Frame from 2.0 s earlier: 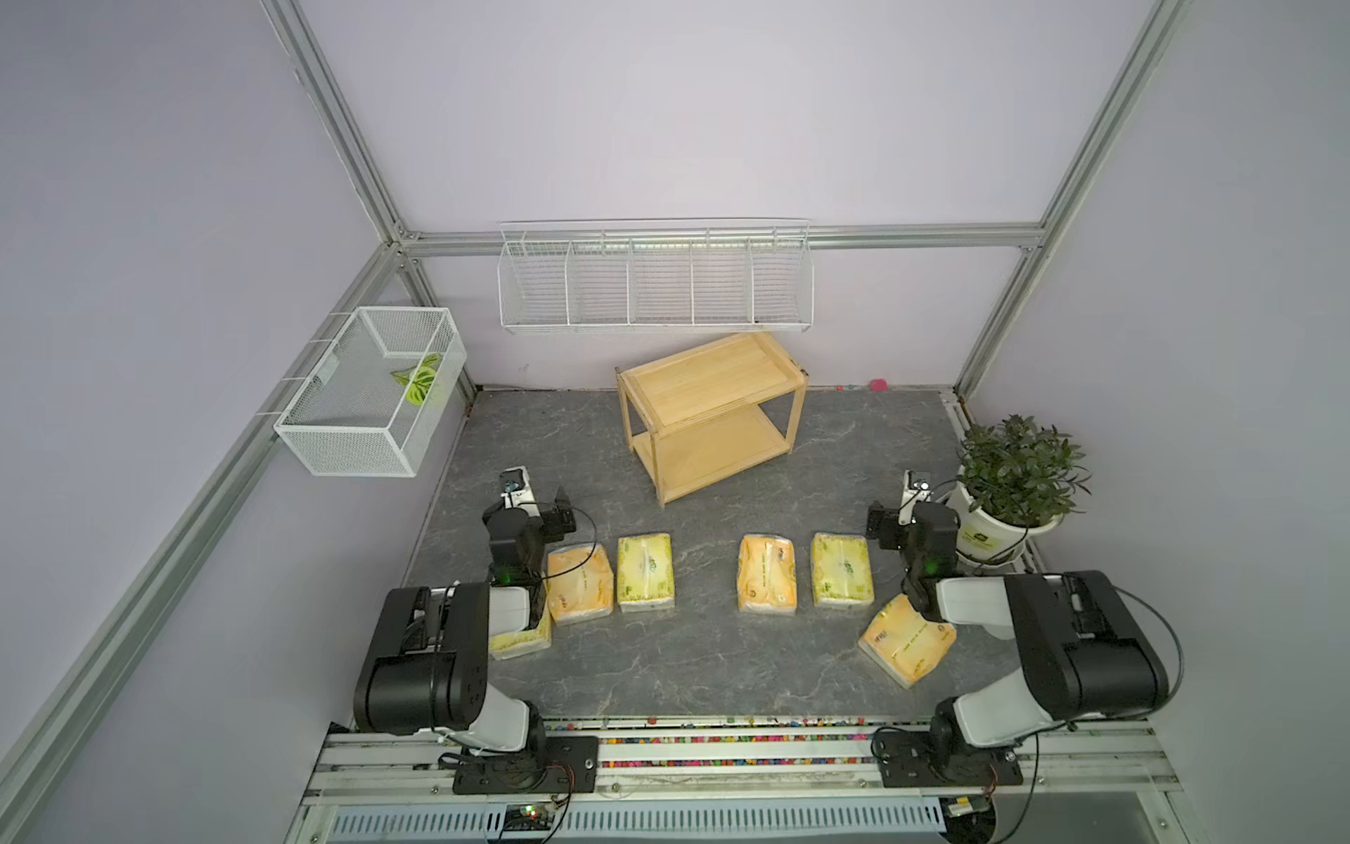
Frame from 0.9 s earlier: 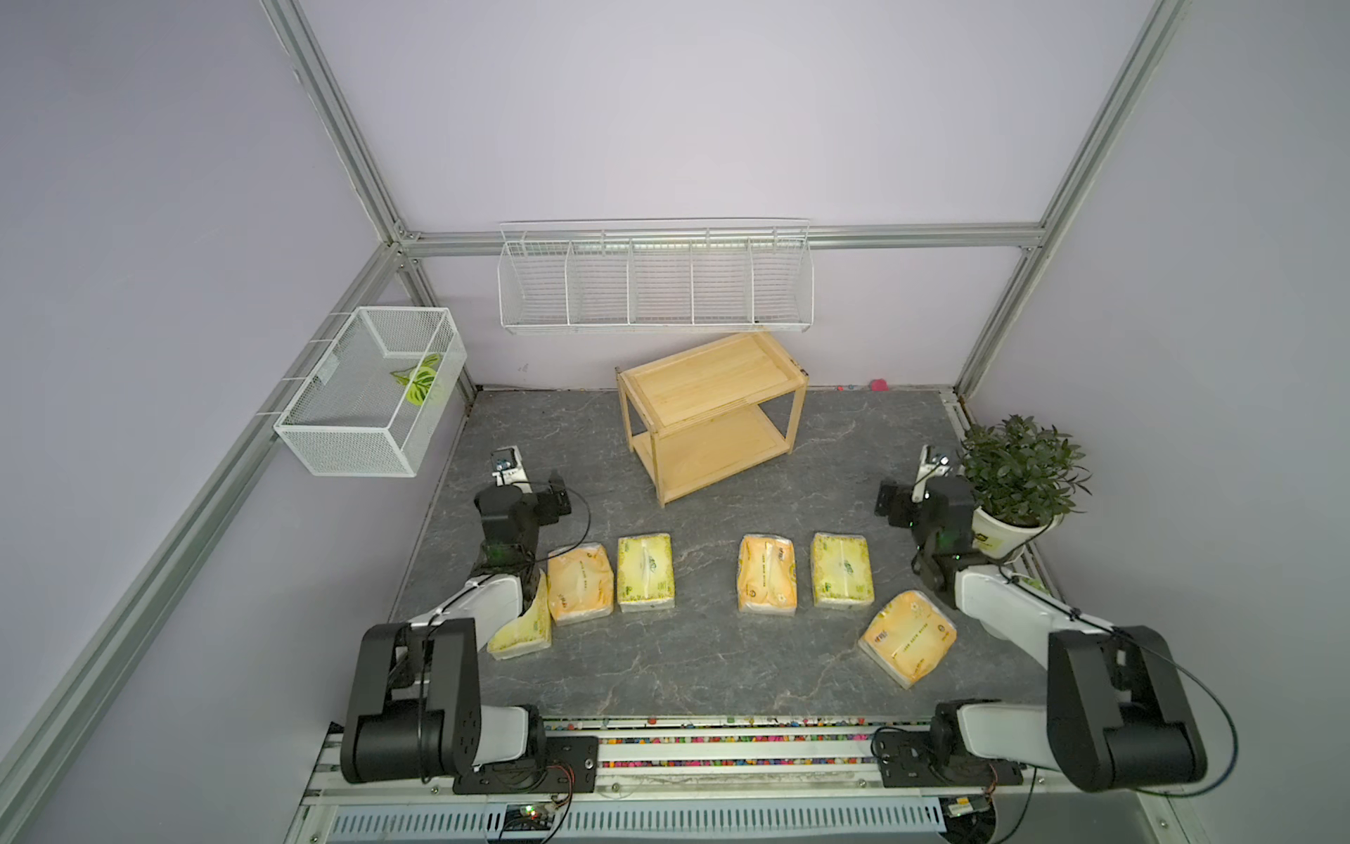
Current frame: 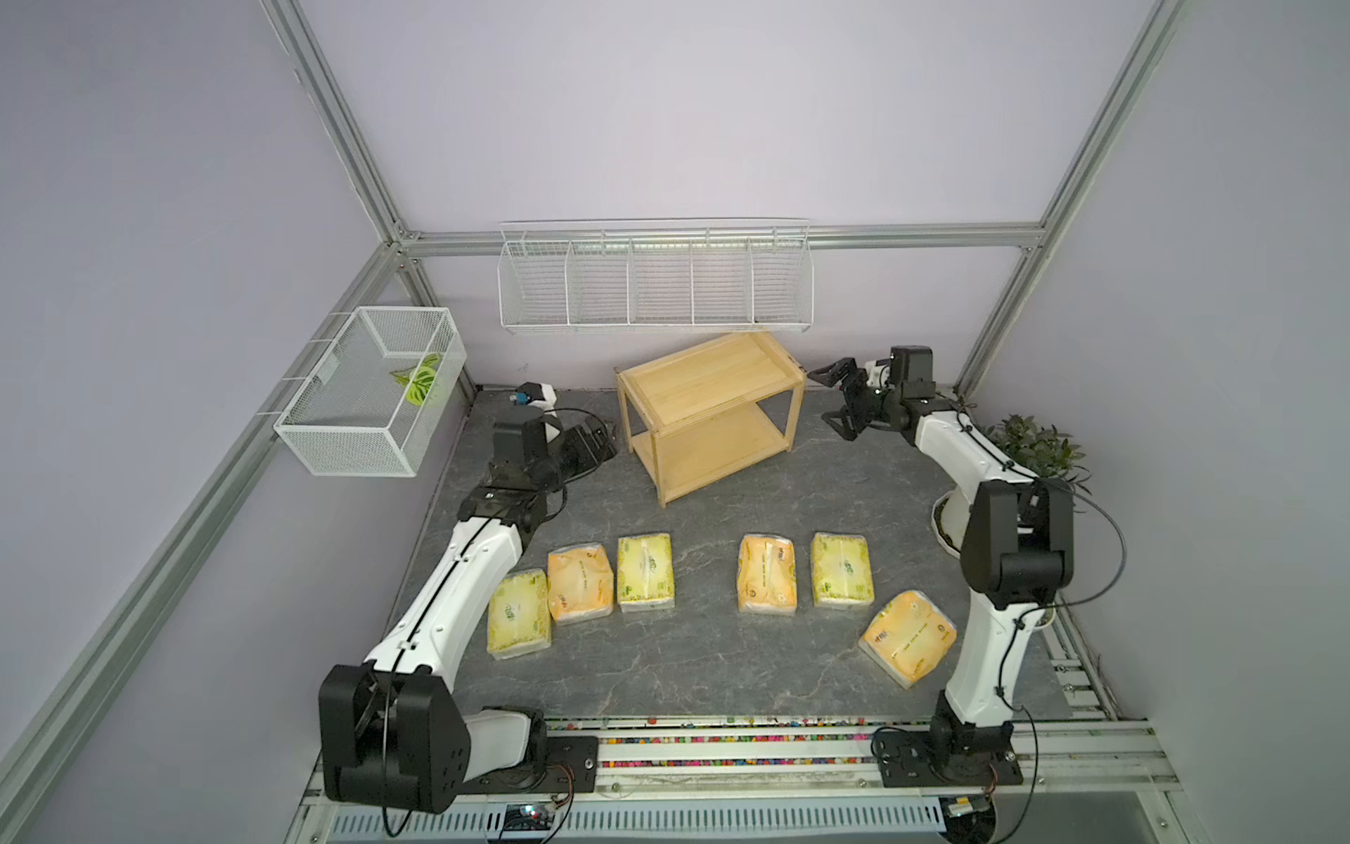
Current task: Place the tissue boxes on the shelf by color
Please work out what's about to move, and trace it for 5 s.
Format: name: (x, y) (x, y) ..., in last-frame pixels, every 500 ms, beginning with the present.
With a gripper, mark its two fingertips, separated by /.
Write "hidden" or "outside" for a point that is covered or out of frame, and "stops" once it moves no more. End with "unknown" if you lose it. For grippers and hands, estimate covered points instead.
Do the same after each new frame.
wooden two-tier shelf: (711, 416) (709, 414) (709, 414) (705, 416) (697, 427) (702, 433) (714, 435) (727, 436) stops
left gripper: (603, 424)/(614, 449) (643, 390)/(648, 420) (656, 390)/(653, 415) (661, 392)/(655, 415) (653, 392)/(648, 417) (647, 392)/(643, 417) (645, 390)/(643, 417) (644, 389)/(643, 416) (673, 431)/(671, 456) (710, 484)/(706, 507) (746, 537)/(740, 558)
right gripper: (810, 376)/(825, 416) (812, 352)/(818, 397) (802, 358)/(808, 402) (797, 374)/(800, 418) (790, 402)/(791, 448) (802, 422)/(808, 468) (827, 434)/(842, 479) (851, 445)/(877, 490) (836, 481)/(851, 521) (810, 524)/(811, 558) (784, 567)/(770, 595)

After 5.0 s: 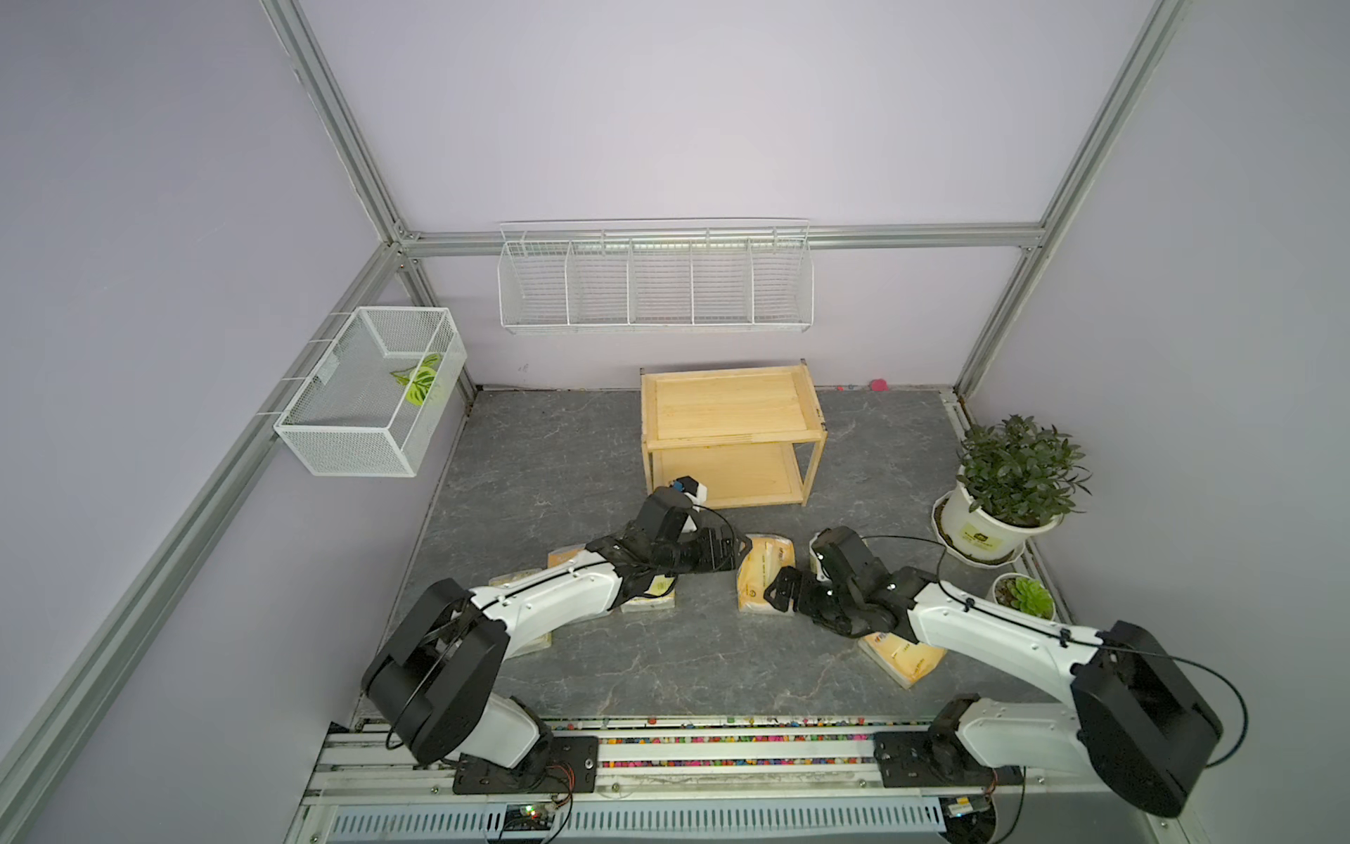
orange tissue pack: (766, 574) (766, 574) (766, 574) (766, 574) (766, 574) (766, 574) (767, 576) (763, 575) (744, 566) (725, 556) (707, 543)
left gripper: (749, 540)/(742, 561) (762, 542)/(753, 563) (774, 546)/(762, 565) (778, 553)/(766, 574) (781, 551)/(768, 574) (782, 549)/(768, 574) (782, 554)/(768, 578) (771, 543)/(759, 567) (735, 482)/(728, 508) (699, 420)/(696, 450) (667, 379)/(667, 410)
right gripper: (783, 570)/(768, 597) (789, 561)/(770, 584) (793, 561)/(766, 580) (797, 565)/(770, 578) (798, 565)/(771, 580) (799, 564)/(772, 582) (799, 569)/(771, 585) (795, 573)/(765, 586) (776, 563)/(746, 577) (758, 552)/(727, 568) (740, 537)/(709, 554)

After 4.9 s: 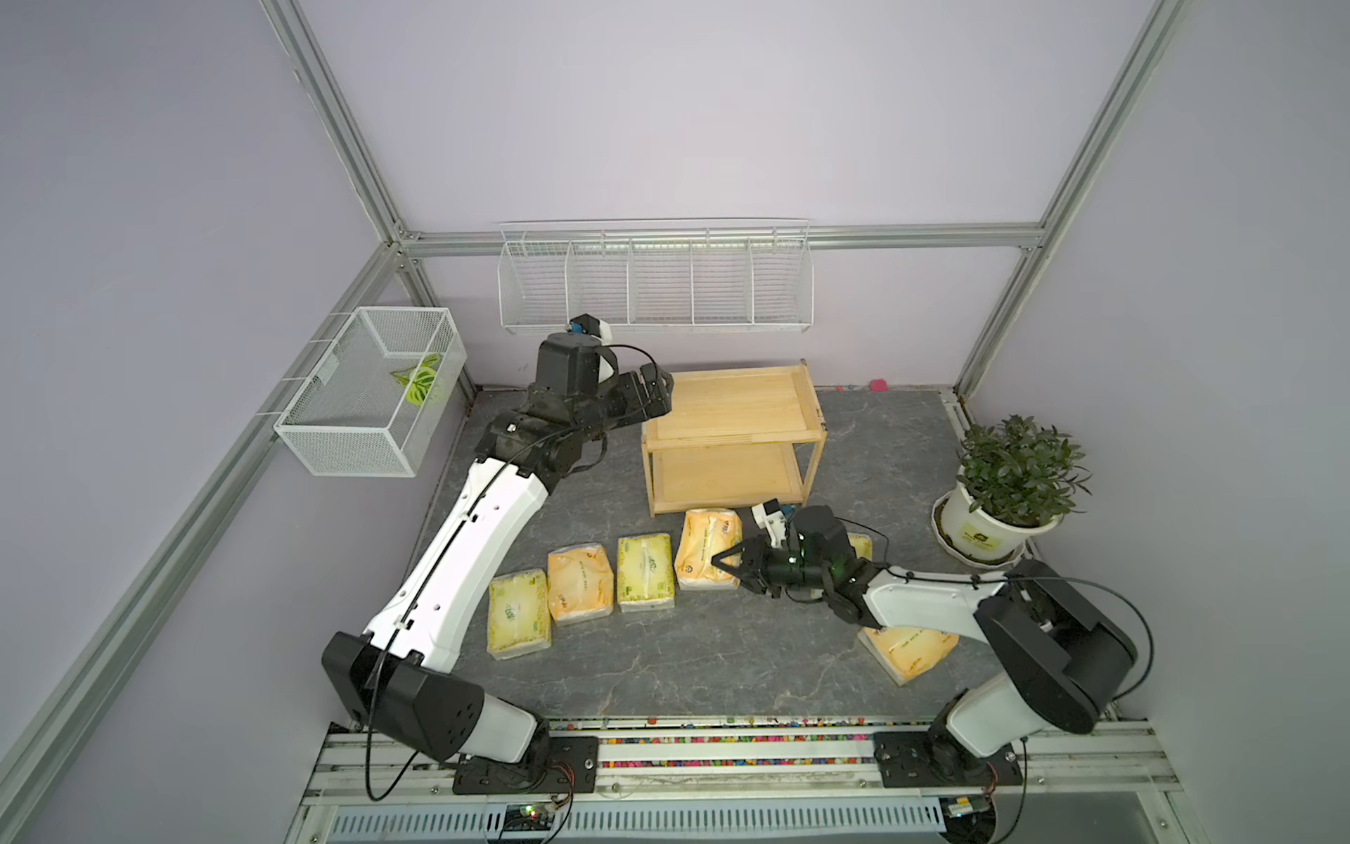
orange tissue pack: (709, 549) (699, 523) (696, 499) (692, 483) (694, 474) (685, 471) stops
left gripper: (669, 376)/(669, 407) (659, 392)/(661, 420) (664, 395)/(664, 422) (672, 396)/(672, 422) (677, 406)/(673, 429) stops
right gripper: (742, 542)/(711, 559) (731, 518)/(702, 533) (728, 498)/(699, 509) (724, 481)/(693, 492) (723, 472)/(694, 480) (713, 467)/(683, 477) (707, 470)/(678, 482) (715, 466)/(685, 479) (713, 462)/(683, 477) stops

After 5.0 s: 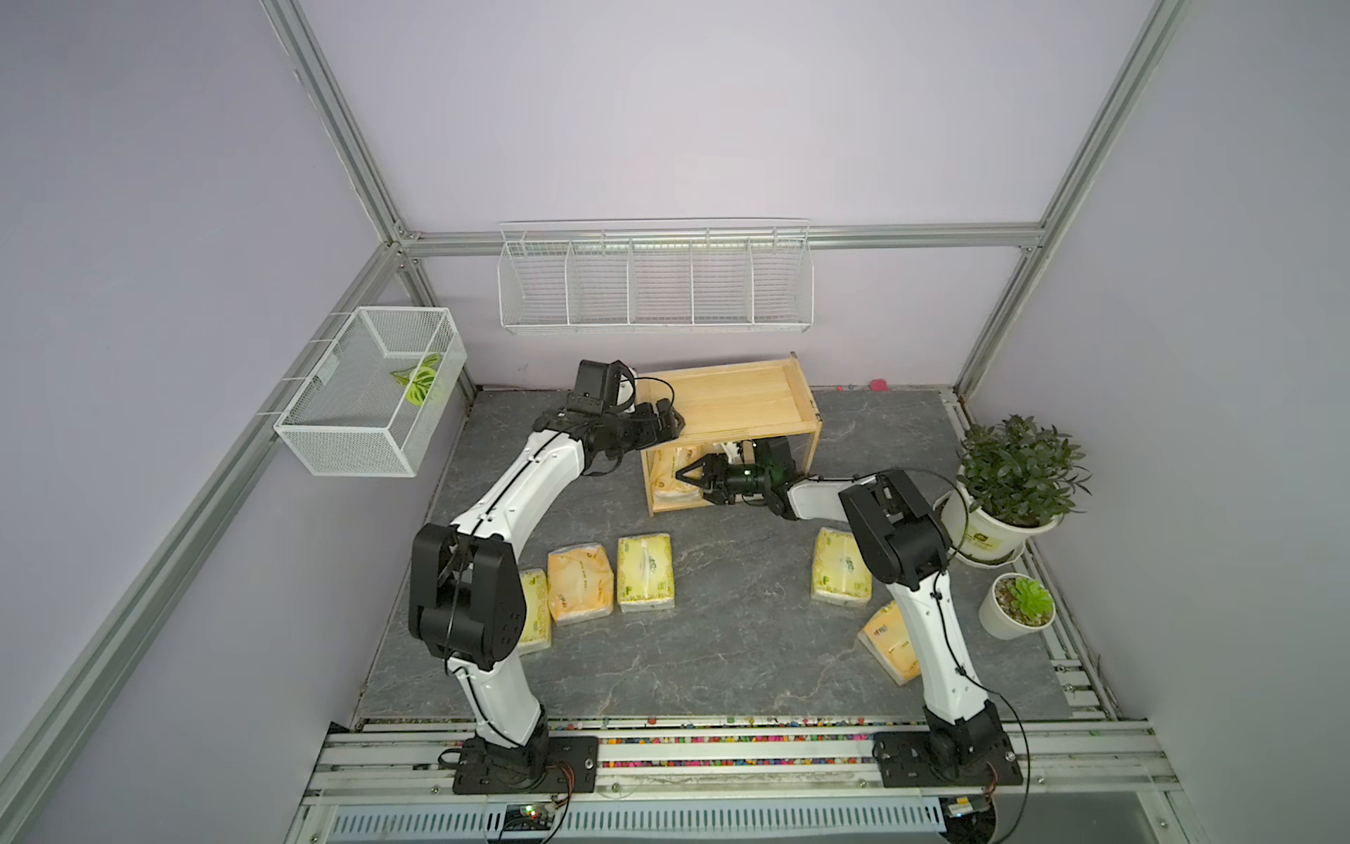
right gripper: (705, 458)/(675, 475) (705, 456)/(675, 472) (711, 456)/(682, 470) (720, 455)/(692, 468) (723, 451)/(694, 464) (715, 444)/(686, 455) stops

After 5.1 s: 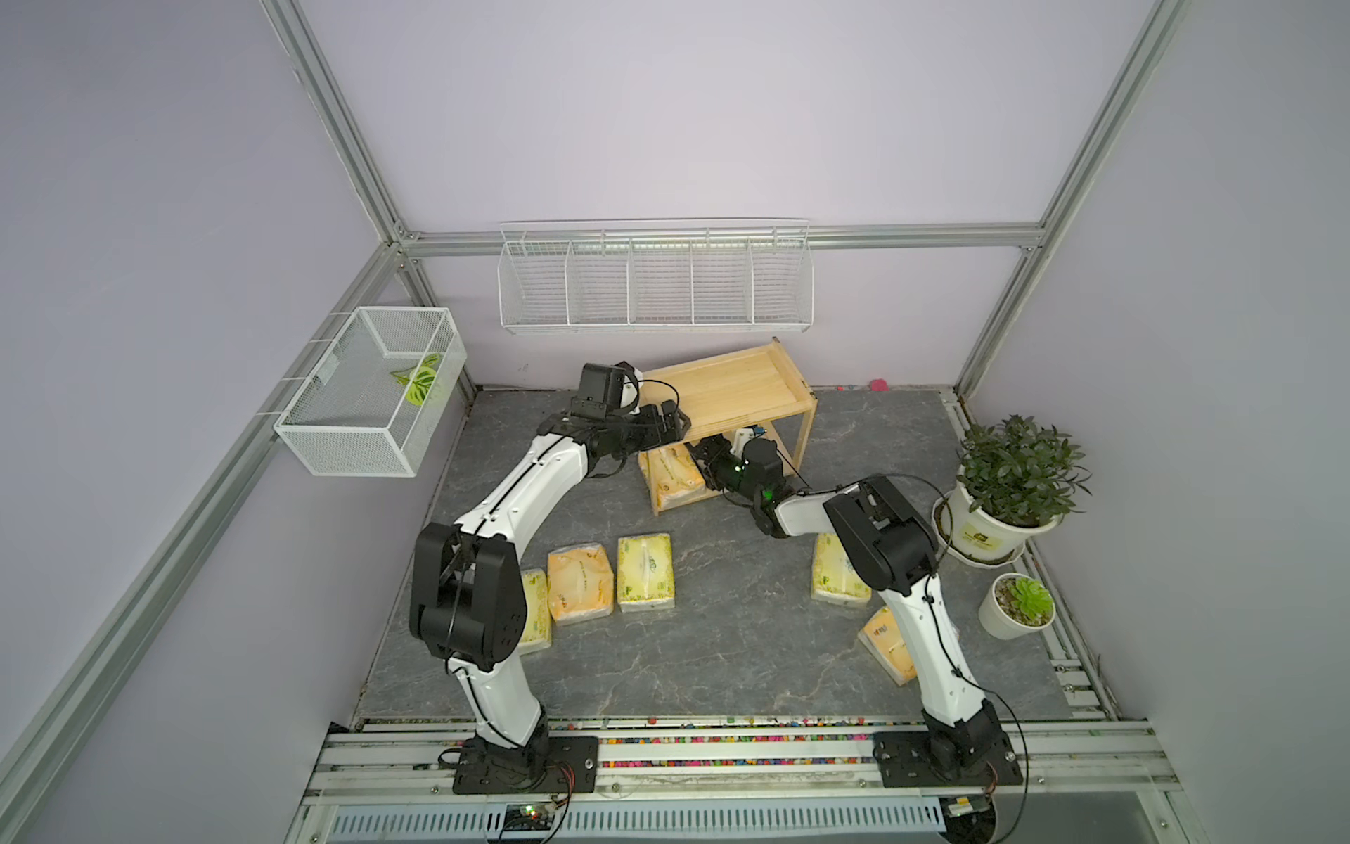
yellow tissue pack: (842, 568) (842, 568) (842, 568) (842, 568) (842, 568) (820, 557) (795, 543) (788, 539) (789, 540) (766, 553) (739, 567)
left gripper: (690, 418)/(681, 439) (690, 418)/(681, 439) (661, 404)/(663, 430) (644, 426)/(646, 453) (718, 482)/(716, 515) (735, 494)/(735, 529) (743, 496)/(741, 532) (749, 494)/(746, 531) (754, 492)/(752, 530) (767, 497)/(764, 535) (781, 502)/(776, 540)
right gripper: (715, 435)/(690, 447) (721, 441)/(692, 445) (735, 465)/(705, 467) (786, 479)/(755, 486) (869, 511)/(841, 532) (832, 519)/(808, 547) (782, 518)/(763, 548) (780, 499)/(761, 528) (801, 472)/(780, 500) (845, 508)/(823, 535) (893, 553)/(870, 579)

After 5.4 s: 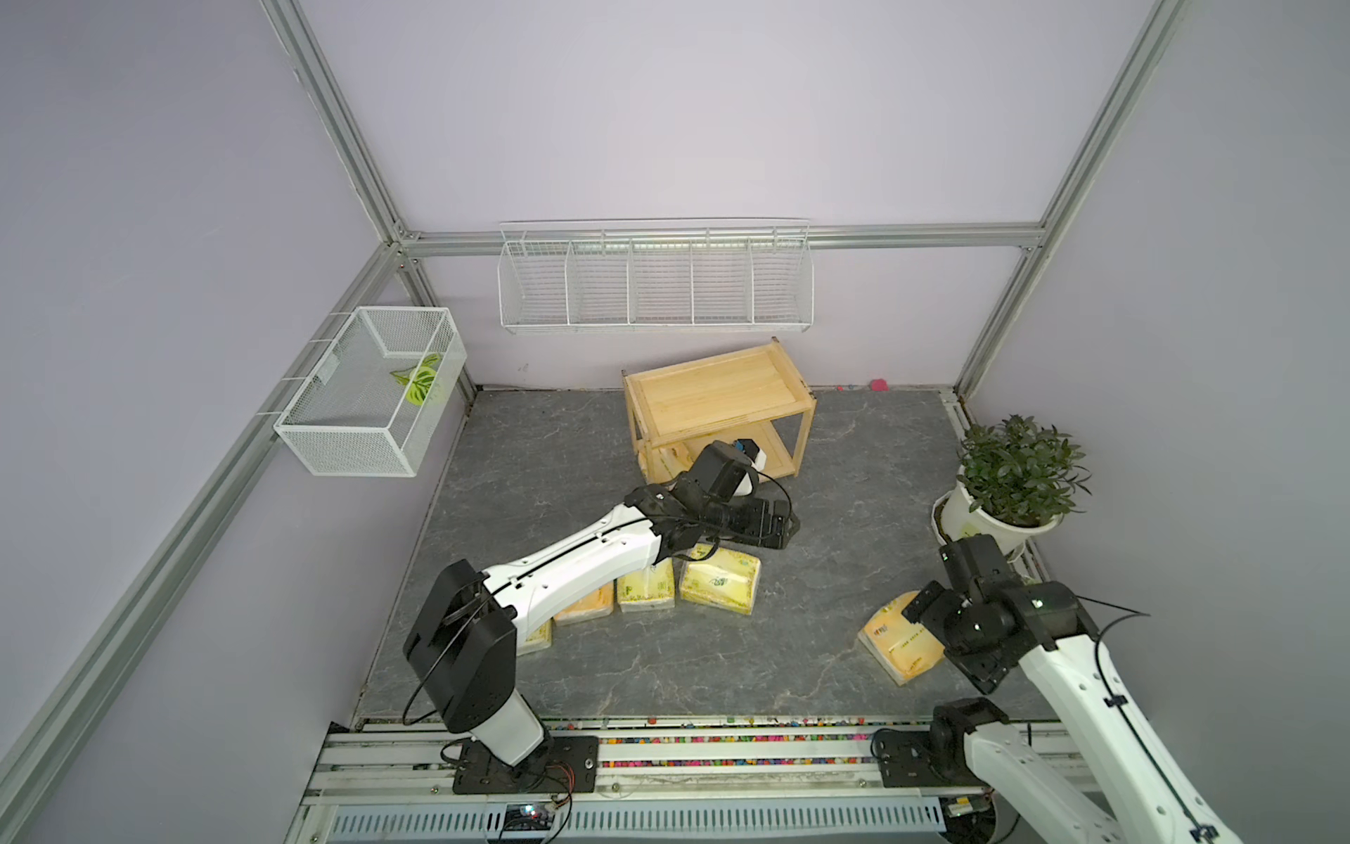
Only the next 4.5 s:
orange tissue pack: (907, 637) (905, 635) (875, 593) (866, 578) (863, 572) (863, 572) (854, 561) (851, 560) stops
left gripper: (791, 506)/(785, 544) (799, 504)/(791, 542) (806, 513)/(793, 544) (831, 516)/(820, 544) (848, 519)/(848, 546) (852, 521)/(861, 546) (840, 542)/(854, 570) (836, 546)/(852, 575) (837, 543)/(854, 571) (837, 514)/(851, 539)
right gripper: (928, 587)/(905, 612) (913, 601)/(886, 625) (873, 557)/(848, 584) (876, 563)/(895, 606) (872, 568)/(903, 618) (858, 555)/(884, 606) (850, 534)/(877, 591) (847, 539)/(872, 593) (849, 545)/(870, 581) (850, 550)/(869, 578)

